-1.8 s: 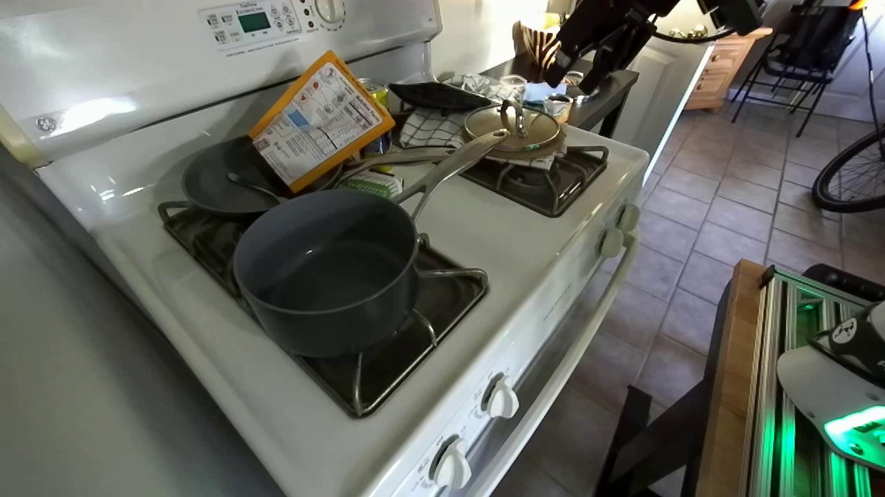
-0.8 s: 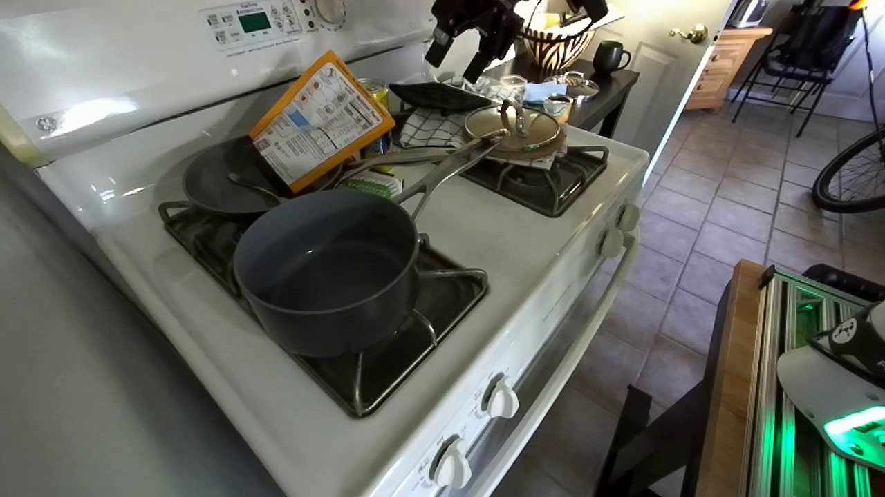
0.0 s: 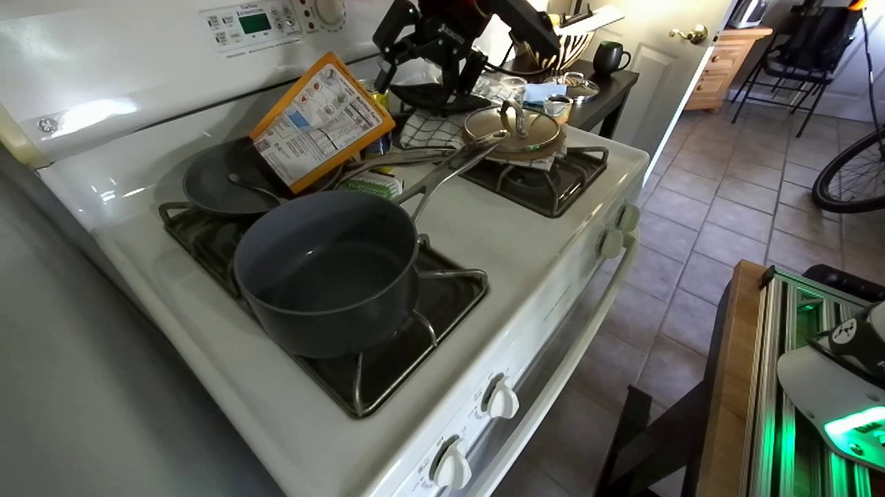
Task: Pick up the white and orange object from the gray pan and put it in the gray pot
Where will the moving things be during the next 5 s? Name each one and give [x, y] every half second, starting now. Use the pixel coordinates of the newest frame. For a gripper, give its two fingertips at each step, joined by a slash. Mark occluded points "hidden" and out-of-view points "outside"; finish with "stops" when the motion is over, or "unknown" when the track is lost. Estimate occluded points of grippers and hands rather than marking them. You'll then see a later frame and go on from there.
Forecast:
white and orange snack pouch: [318, 123] [318, 123] [318, 123] [319, 124] [322, 127] [325, 121] [327, 75] [329, 29] [339, 28] [352, 40] [365, 51]
gripper: [431, 113]/[382, 94] [409, 126]/[357, 107] [404, 133]/[356, 117] [389, 139]/[345, 122] [355, 132]/[337, 125] [343, 121]/[343, 121] [298, 46]/[297, 46] outside outside outside outside

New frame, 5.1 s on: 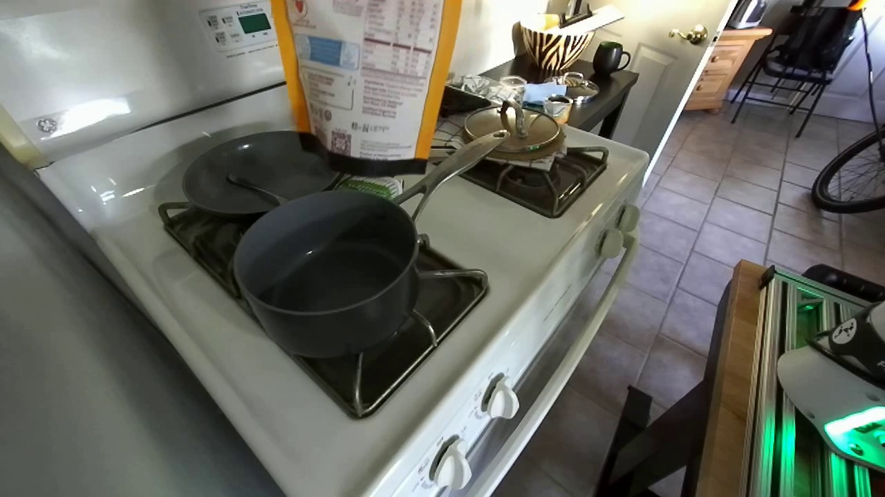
white and orange snack pouch: [366, 52] [303, 105] [306, 131] [323, 151] [330, 154] [323, 131] [308, 127] [317, 140] [336, 146] [340, 150] [322, 206]
gripper: outside [291, 90]/[291, 90] [318, 100]/[317, 100] [331, 116]/[331, 116] [338, 125]/[338, 126] [330, 104]/[329, 105] [311, 100]/[311, 100] [314, 113]/[313, 113] [340, 118]/[340, 118] [348, 116]/[347, 116] [350, 97]/[336, 116]

